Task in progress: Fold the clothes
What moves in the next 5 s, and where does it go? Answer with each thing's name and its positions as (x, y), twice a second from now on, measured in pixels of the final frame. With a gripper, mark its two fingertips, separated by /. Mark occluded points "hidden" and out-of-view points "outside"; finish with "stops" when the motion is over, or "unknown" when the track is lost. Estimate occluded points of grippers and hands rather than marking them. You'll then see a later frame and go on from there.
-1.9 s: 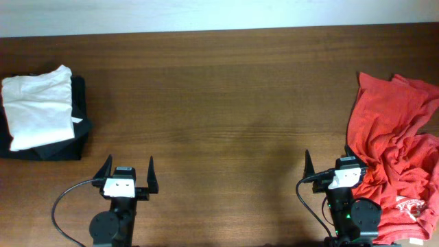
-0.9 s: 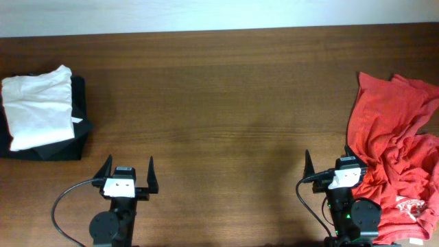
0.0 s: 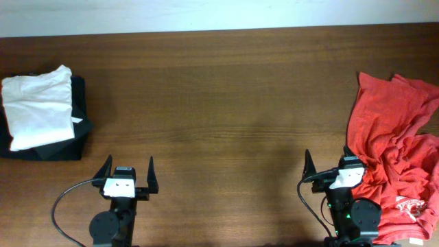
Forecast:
red printed T-shirt: (395, 158) (395, 158) (395, 158) (395, 158) (393, 158) (375, 154) (333, 139) (325, 136) (326, 136) (316, 130) (246, 122)
robot's left gripper: (112, 157)/(150, 159) (111, 147)/(150, 150) (112, 129)/(150, 133) (111, 128)/(149, 131) (111, 128)/(149, 131) (110, 126)/(149, 130) (128, 116)/(162, 123) (199, 125)/(220, 137) (242, 148)/(254, 157) (209, 118)/(209, 118) (151, 115)/(178, 111)
robot's right gripper: (307, 151)/(343, 147) (311, 156)/(346, 155) (312, 145)/(347, 149) (343, 160)/(367, 175) (347, 162)/(351, 165) (296, 123)/(296, 123) (246, 112)/(275, 108) (310, 128)/(343, 137) (316, 135)/(349, 146) (321, 138)/(355, 148) (322, 138)/(356, 149)

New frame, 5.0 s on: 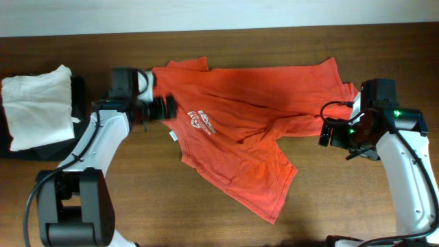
red printed T-shirt: (246, 122) (246, 122) (246, 122) (245, 122) (242, 121) (233, 123) (228, 123) (228, 124) (228, 108) (235, 92) (237, 97)
robot's left gripper: (151, 115)/(178, 111) (193, 168)/(219, 159) (229, 191)/(253, 180) (241, 195)/(255, 188) (204, 179)/(204, 179) (148, 169)/(148, 169) (148, 170)/(148, 170) (148, 170)/(148, 170) (140, 134)/(140, 134) (98, 61)/(98, 61) (88, 41)/(88, 41)
robot's right gripper: (322, 138)/(356, 149) (322, 139)/(356, 149) (322, 139)/(356, 149) (322, 139)/(356, 149) (322, 138)/(356, 148) (324, 144)/(358, 158) (341, 159)/(367, 180) (340, 164)/(348, 170) (359, 143)/(359, 143) (404, 103)/(404, 103) (419, 69)/(420, 69)

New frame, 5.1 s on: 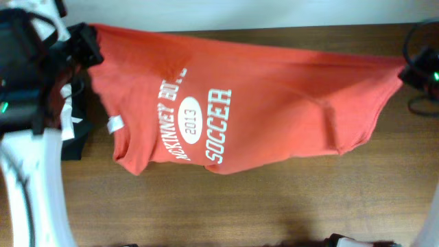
red printed T-shirt: (237, 99) (246, 39) (245, 58) (256, 108) (254, 117) (257, 102) (254, 98) (254, 98) (253, 97) (254, 107) (254, 119)
robot's left gripper: (96, 32)/(96, 32) outside (134, 64)/(134, 64) (162, 151)/(162, 151) (154, 177)/(154, 177) (159, 119)/(159, 119) (159, 105)/(170, 102) (142, 132)/(164, 123) (146, 140)/(155, 137) (144, 170)/(144, 170) (122, 156)/(151, 146)
robot's right gripper: (412, 60)/(412, 60) outside (394, 83)/(394, 83) (368, 150)/(368, 150) (374, 176)/(375, 176) (367, 135)/(368, 135) (350, 105)/(363, 112) (351, 134)/(366, 141) (353, 148)/(355, 149) (365, 183)/(365, 183) (365, 160)/(375, 166)

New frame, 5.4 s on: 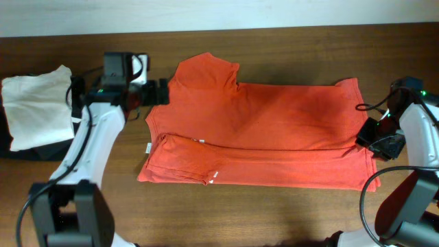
red printed T-shirt: (254, 128) (254, 128) (254, 128) (254, 129) (254, 130) (254, 130) (254, 133) (256, 148) (257, 156) (259, 160) (259, 160)
robot's left gripper: (135, 93)/(166, 91) (159, 63)/(186, 64) (187, 70)/(196, 72) (181, 78)/(181, 78) (179, 79)/(179, 79) (179, 80)/(179, 80) (178, 78)/(178, 78) (164, 104)/(164, 104) (160, 125)/(160, 125) (168, 148)/(168, 148) (156, 145)/(175, 144)
robot's right gripper: (360, 148)/(373, 156) (354, 150)/(368, 158) (354, 152)/(367, 160) (357, 115)/(373, 125) (348, 75)/(365, 82) (343, 78)/(352, 82) (349, 96)/(349, 96) (365, 125)/(365, 126) (385, 139)/(385, 139) (391, 148)/(391, 148) (382, 153)/(398, 160)

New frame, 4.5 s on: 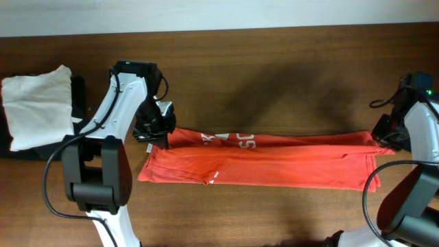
red printed T-shirt: (259, 160) (259, 160) (259, 160) (259, 160) (258, 158) (255, 152) (250, 139) (248, 134) (248, 134) (246, 135) (236, 134)
robot's left gripper: (168, 148)/(168, 148) (156, 145)/(175, 144) (158, 137)/(176, 136) (158, 135)/(177, 134) (161, 145)/(178, 144) (161, 127)/(174, 123) (154, 114)/(167, 108) (144, 114)/(159, 107) (143, 115)/(158, 107) (142, 116)/(159, 107) (140, 118)/(158, 109)
robot's right gripper: (391, 148)/(391, 148) (382, 153)/(398, 160) (371, 156)/(392, 164) (360, 160)/(382, 167) (359, 160)/(375, 165) (364, 152)/(369, 153) (348, 129)/(358, 132) (352, 130)/(371, 135) (353, 138)/(360, 139) (353, 143)/(353, 143) (310, 130)/(310, 130)

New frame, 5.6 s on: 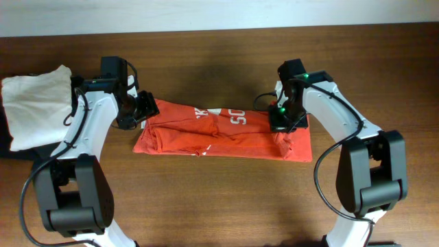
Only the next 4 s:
robot's right gripper: (275, 130)/(276, 130) (259, 129)/(270, 131) (260, 129)/(272, 130) (260, 127)/(268, 128) (265, 129)/(265, 129) (263, 116)/(263, 116) (263, 123)/(263, 123) (243, 124)/(257, 124) (271, 114)/(290, 116)

